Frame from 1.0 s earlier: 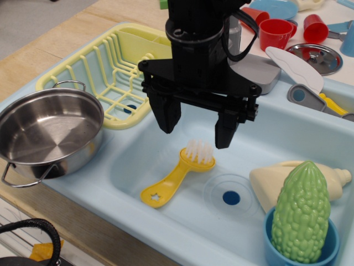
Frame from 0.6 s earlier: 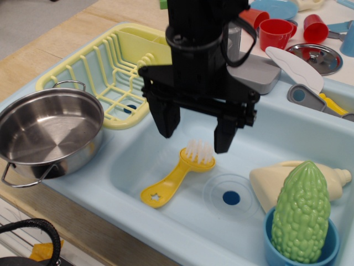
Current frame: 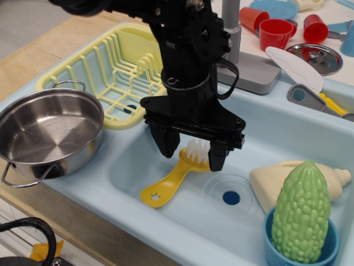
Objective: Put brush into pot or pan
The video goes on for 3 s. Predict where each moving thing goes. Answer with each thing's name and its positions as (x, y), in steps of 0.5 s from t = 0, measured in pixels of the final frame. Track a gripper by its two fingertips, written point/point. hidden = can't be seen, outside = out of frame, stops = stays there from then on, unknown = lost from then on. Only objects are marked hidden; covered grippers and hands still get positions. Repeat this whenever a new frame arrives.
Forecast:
yellow dish brush: (180, 173) (181, 170) (190, 155) (199, 139) (201, 126) (170, 109) (110, 98)
black gripper: (169, 157)/(216, 171) (172, 165)/(216, 178) (180, 154)/(216, 165) (188, 144)/(217, 152) (189, 135)/(215, 141) (155, 120)/(184, 124) (95, 111)/(126, 113)

